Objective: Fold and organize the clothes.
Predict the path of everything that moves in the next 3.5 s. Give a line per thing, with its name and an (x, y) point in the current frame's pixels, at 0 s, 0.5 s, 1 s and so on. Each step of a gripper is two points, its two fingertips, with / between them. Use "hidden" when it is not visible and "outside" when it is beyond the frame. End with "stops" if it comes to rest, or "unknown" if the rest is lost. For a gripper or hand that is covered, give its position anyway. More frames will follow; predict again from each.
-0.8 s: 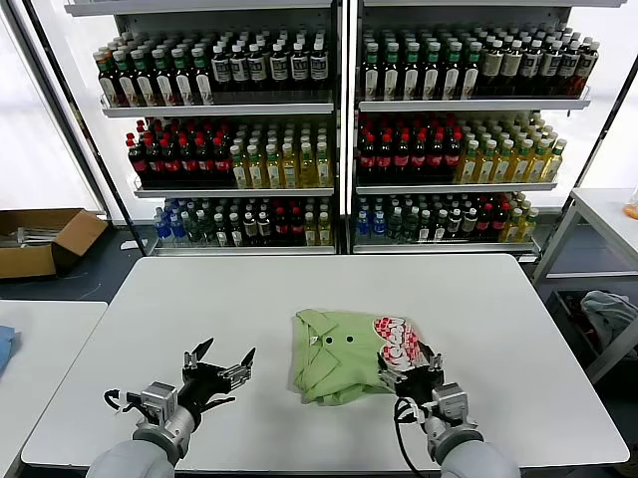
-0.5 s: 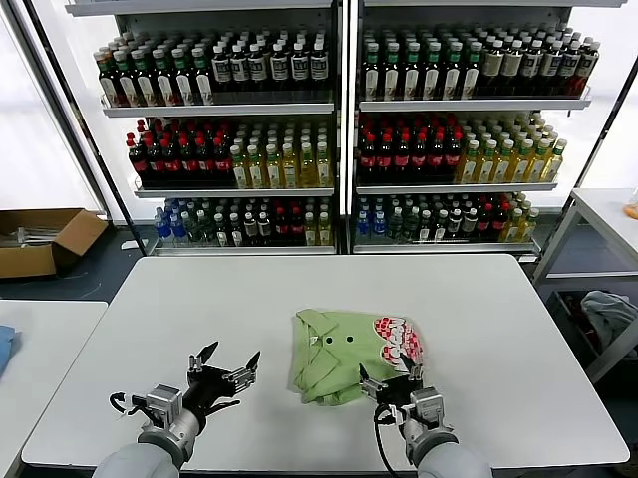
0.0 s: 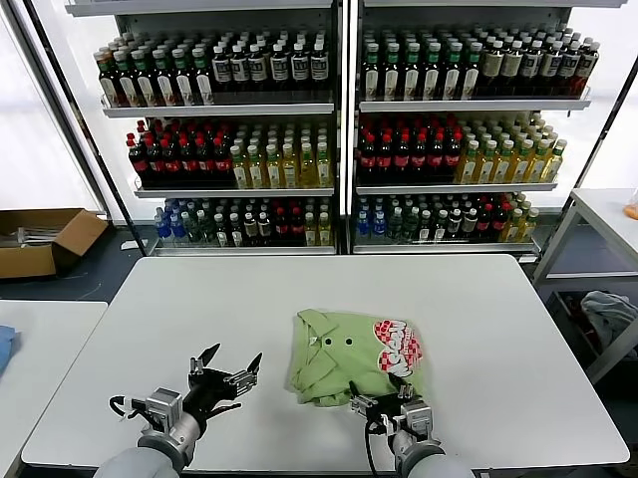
robot's left gripper: (218, 346)/(258, 355) (217, 345)/(257, 353) (219, 344)/(259, 352) (218, 345)/(258, 353) (215, 334)/(256, 340) (203, 314)/(246, 315) (196, 309)/(240, 309) (192, 308)/(237, 307)
robot's right gripper: (393, 375)/(356, 383) (402, 369)/(363, 378) (417, 383)/(377, 387) (421, 400)/(382, 397) (440, 359)/(397, 360) (502, 337)/(454, 338) (520, 331)/(471, 331) (518, 330)/(469, 330)

